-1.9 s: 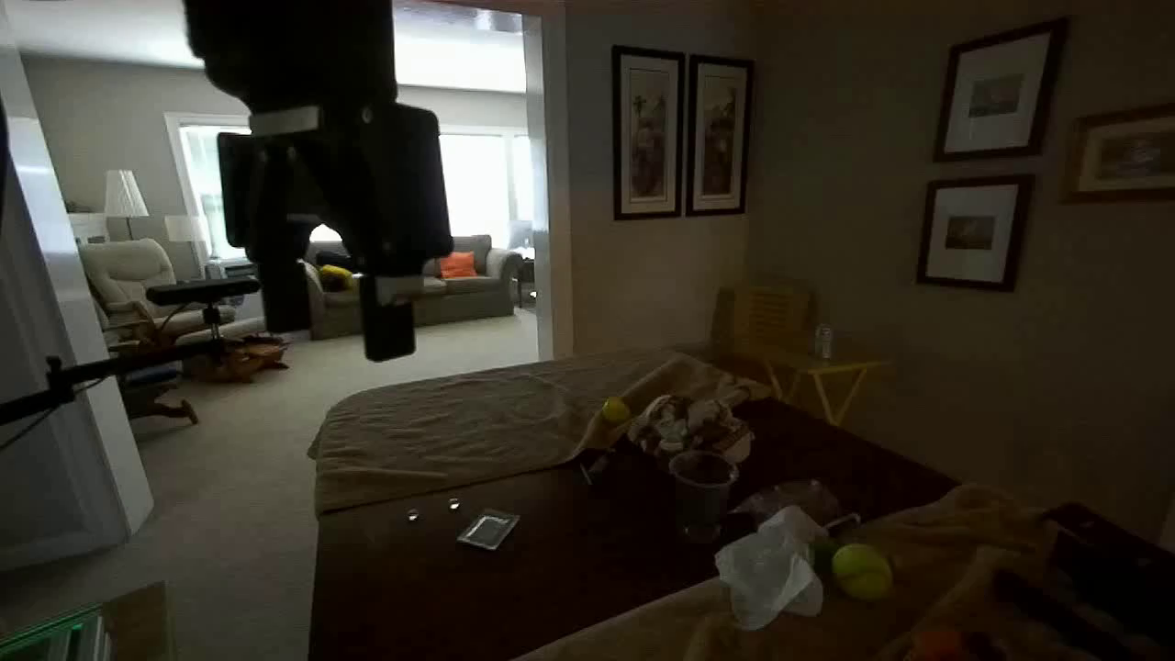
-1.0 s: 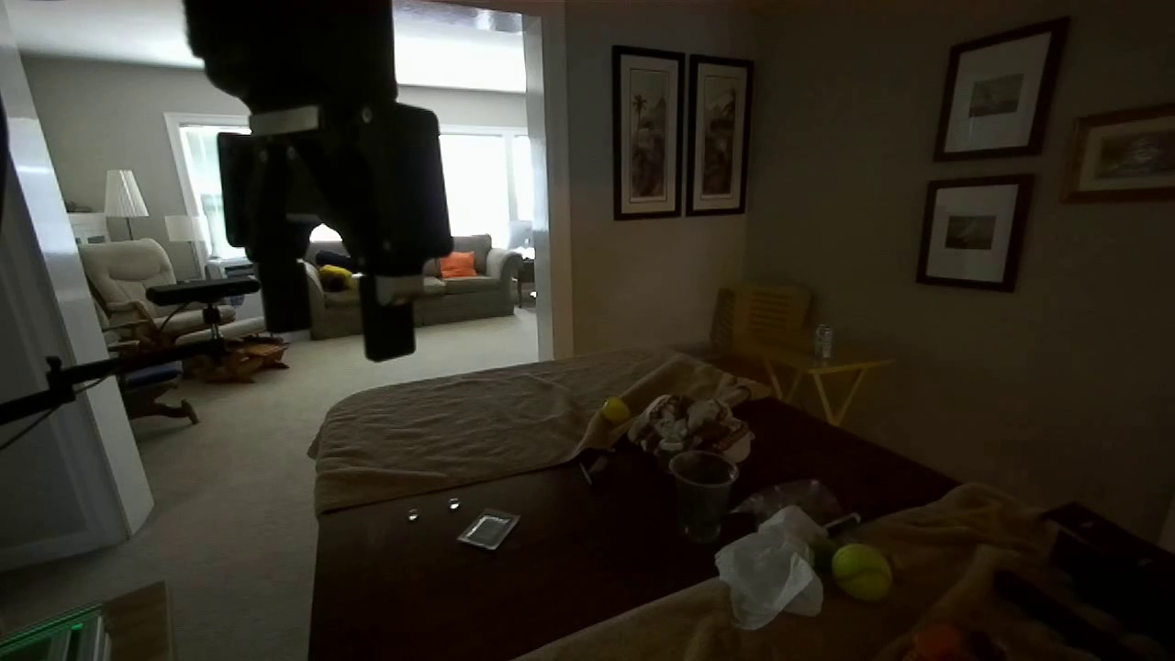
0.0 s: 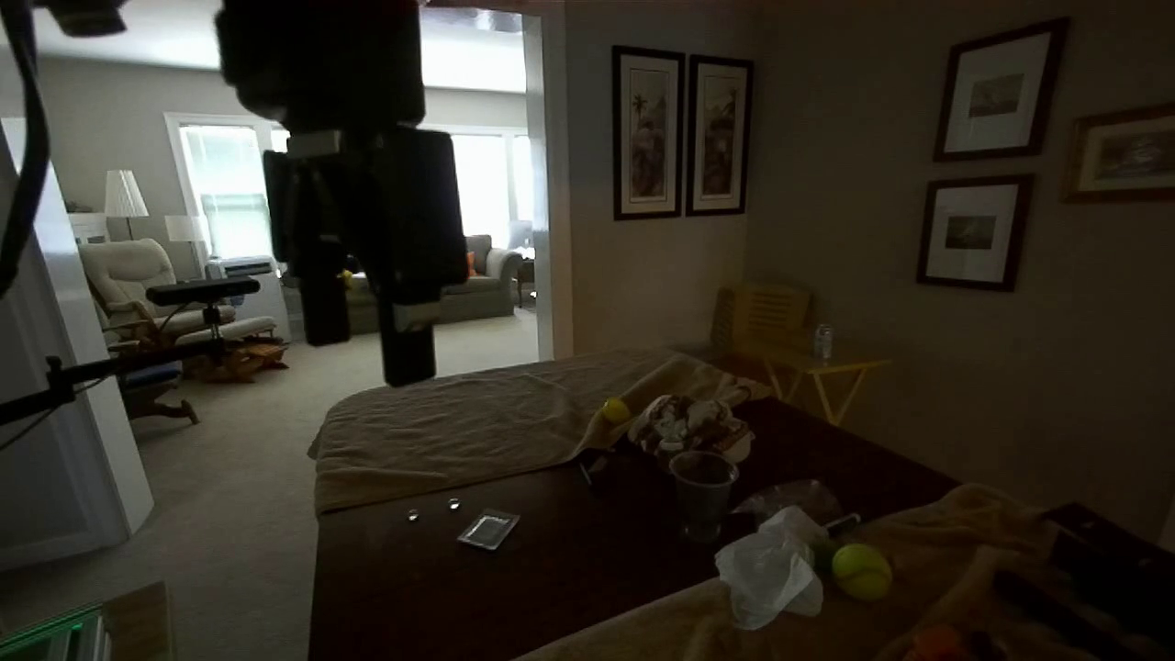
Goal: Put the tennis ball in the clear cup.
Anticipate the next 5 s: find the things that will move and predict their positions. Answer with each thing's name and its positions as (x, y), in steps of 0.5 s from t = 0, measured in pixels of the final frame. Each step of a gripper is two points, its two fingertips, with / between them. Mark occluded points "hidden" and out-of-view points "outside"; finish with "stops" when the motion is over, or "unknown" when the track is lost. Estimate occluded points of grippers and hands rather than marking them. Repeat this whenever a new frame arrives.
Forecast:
gripper: (409, 380)/(334, 346) (549, 394)/(472, 357) (679, 393)/(586, 355) (755, 373)/(649, 350) (778, 355)/(671, 339) (789, 370)/(680, 352) (908, 480)/(784, 436) (953, 502)/(840, 454) (939, 473)/(841, 435) (900, 467)/(817, 430) (873, 490)/(796, 449)

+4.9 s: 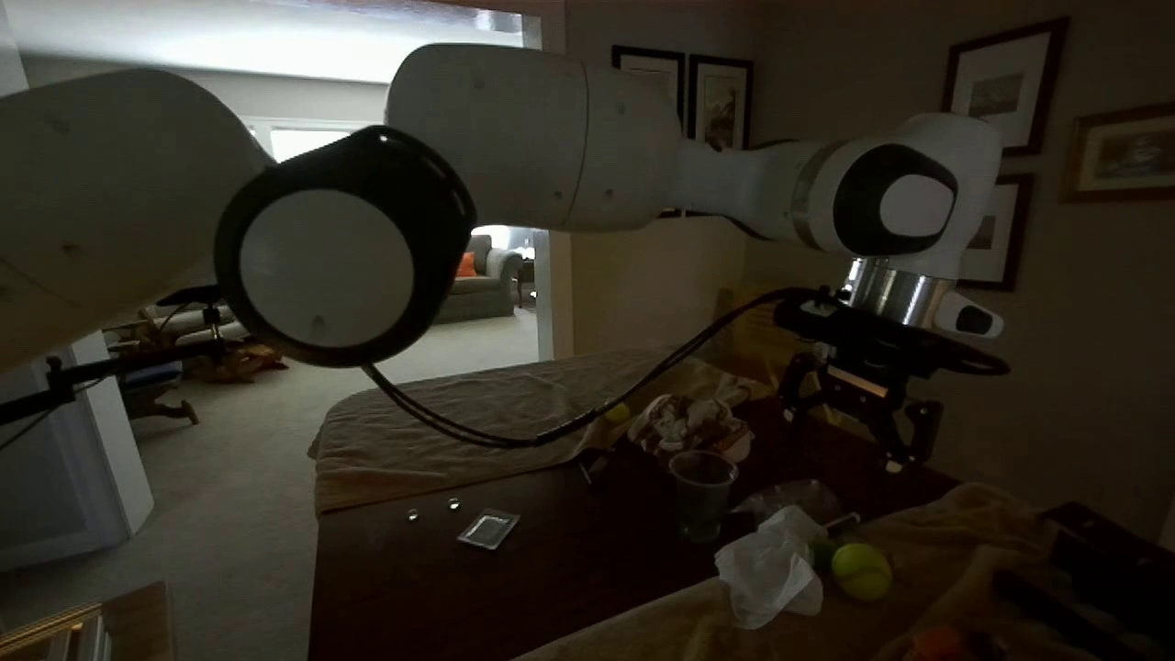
gripper: (875, 489)/(797, 449) (876, 493)/(799, 452) (891, 543)/(810, 495) (905, 588)/(820, 536) (932, 571)/(844, 528) (933, 571)/(844, 528) (981, 571)/(881, 543) (969, 555)/(876, 543) (940, 510)/(856, 506) (924, 505)/(843, 492) (911, 525)/(831, 507)

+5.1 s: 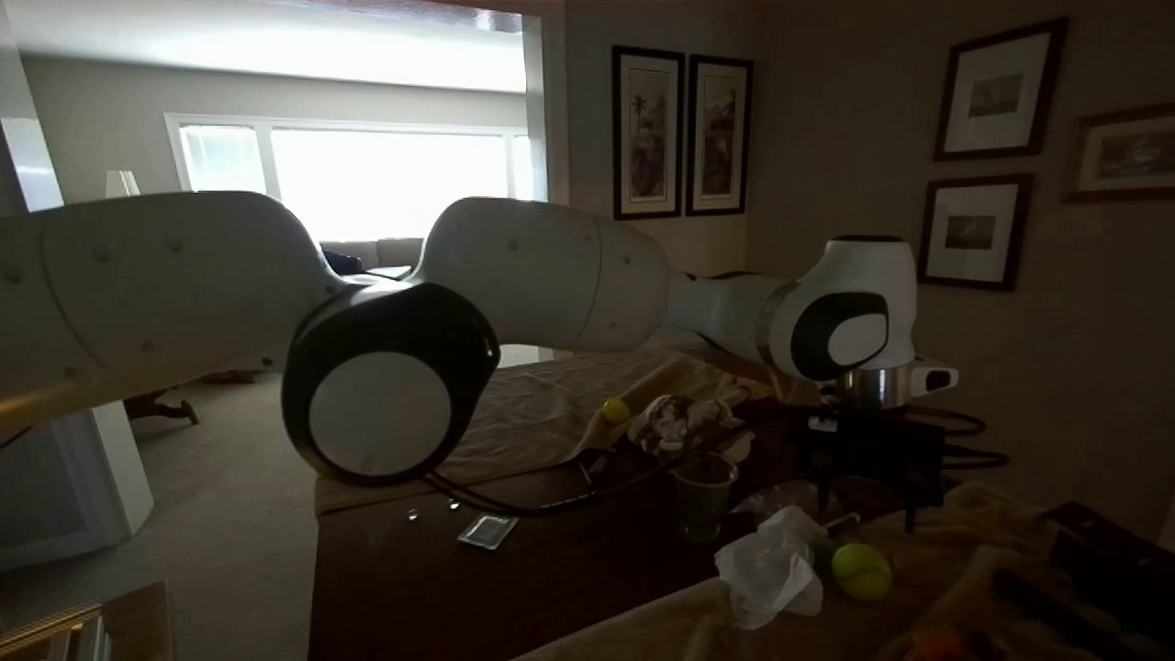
yellow-green tennis ball: (861, 571) (861, 571) (861, 571) (861, 571) (861, 571) (864, 571) (863, 548) (862, 518) (840, 475) (832, 449) (840, 438)
gripper: (908, 529)/(828, 510) (907, 553)/(827, 525) (906, 576)/(830, 541) (901, 592)/(825, 556) (905, 593)/(828, 559) (906, 594)/(830, 564) (893, 593)/(838, 571) (895, 555)/(841, 537) (873, 485)/(821, 477) (830, 438)/(784, 438) (841, 429)/(794, 429)

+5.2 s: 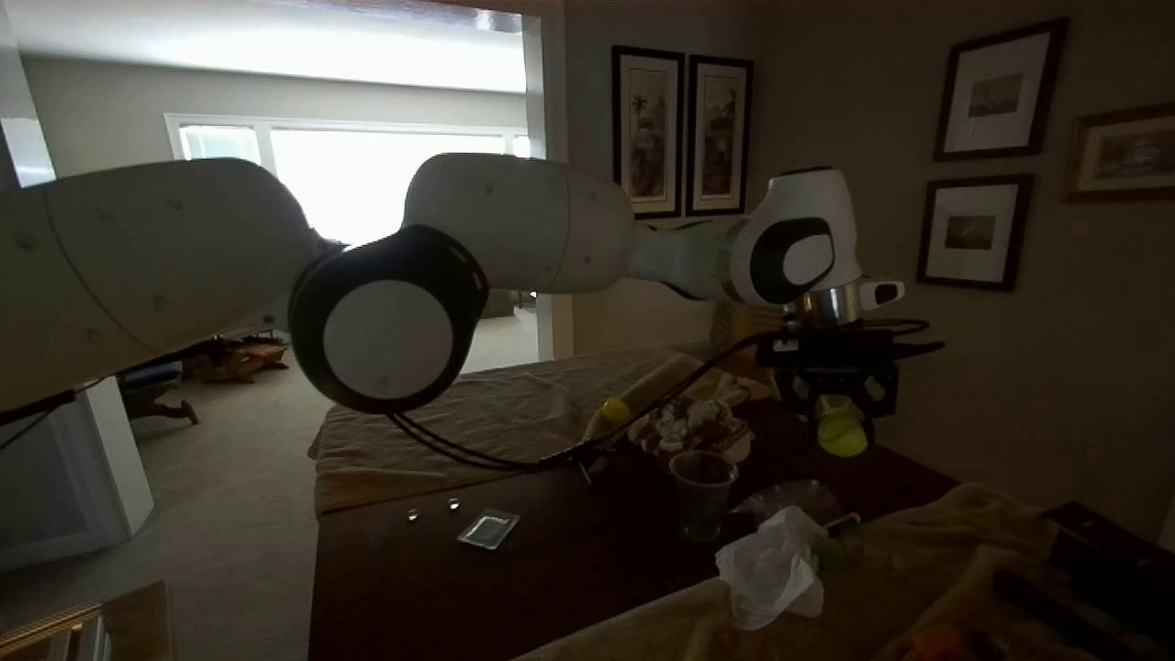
yellow-green tennis ball: (843, 433) (871, 443) (881, 444) (876, 441) (830, 424) (801, 409) (787, 396) (772, 383) (749, 351) (719, 313) (694, 306)
gripper: (869, 439)/(819, 437) (901, 451)/(848, 444) (911, 453)/(859, 445) (906, 451)/(855, 442) (866, 444)/(820, 435) (807, 407)/(768, 401) (792, 385)/(753, 381) (792, 384)/(753, 380) (781, 369)/(743, 366) (732, 310)/(699, 310) (706, 309)/(675, 307)

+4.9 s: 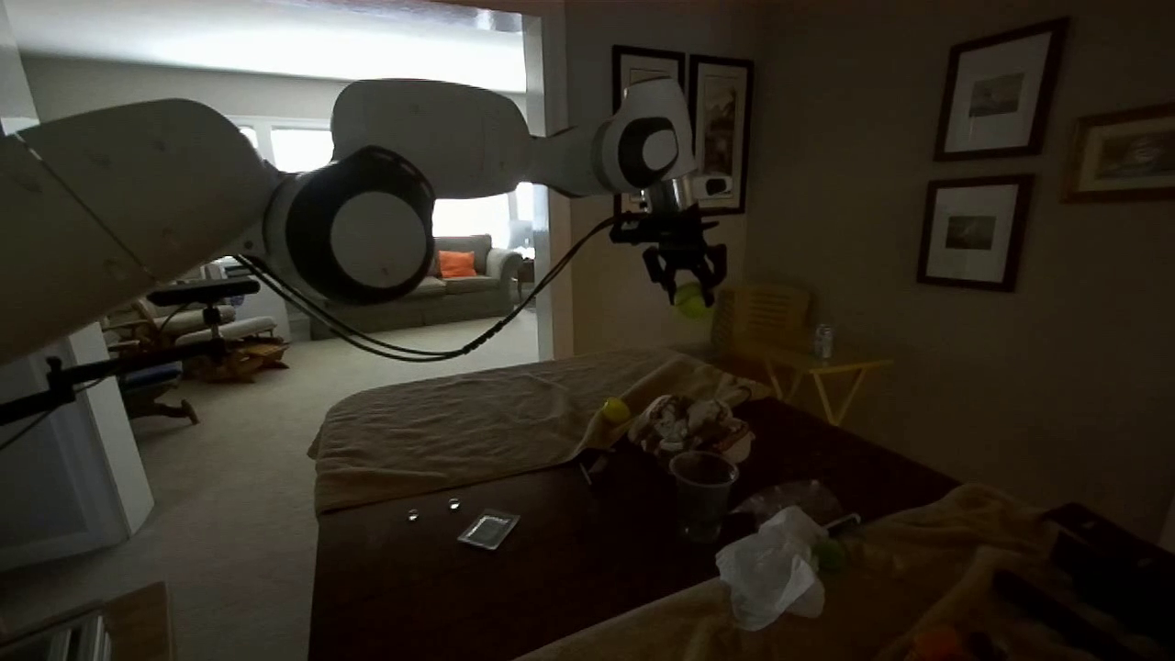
yellow-green tennis ball: (694, 301) (692, 320) (695, 334) (692, 331) (674, 315) (655, 299) (644, 294) (643, 294) (643, 297) (644, 301) (655, 320)
gripper: (710, 304)/(678, 303) (708, 324)/(679, 320) (713, 338)/(687, 333) (714, 341)/(688, 335) (694, 338)/(669, 331) (669, 308)/(648, 303) (652, 299)/(639, 294) (652, 299)/(639, 294) (649, 304)/(631, 299) (653, 306)/(635, 300) (671, 325)/(656, 321)

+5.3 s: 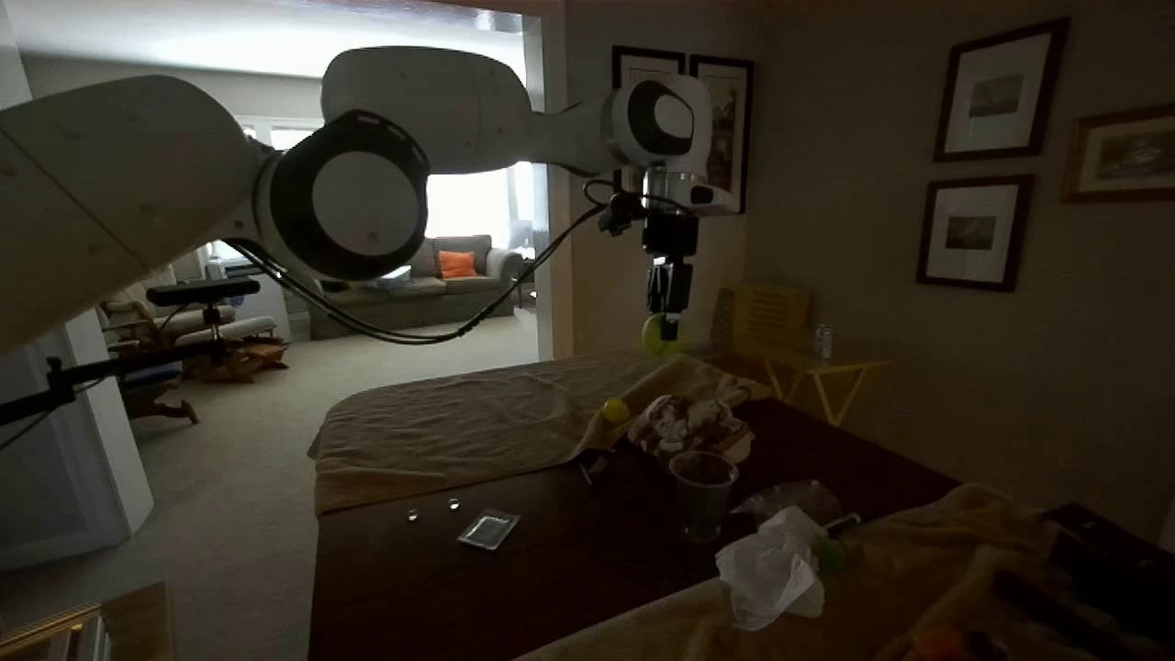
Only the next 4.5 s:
yellow-green tennis ball: (663, 334) (687, 366) (711, 398) (709, 407) (707, 420) (703, 444) (699, 466) (698, 481) (697, 495) (696, 507)
gripper: (670, 339)/(659, 337) (665, 365)/(659, 363) (714, 408)/(704, 399) (713, 416)/(703, 405) (710, 429)/(700, 418) (706, 459)/(697, 447) (702, 478)/(694, 463) (707, 470)/(696, 451) (711, 421)/(697, 403) (710, 380)/(679, 364)

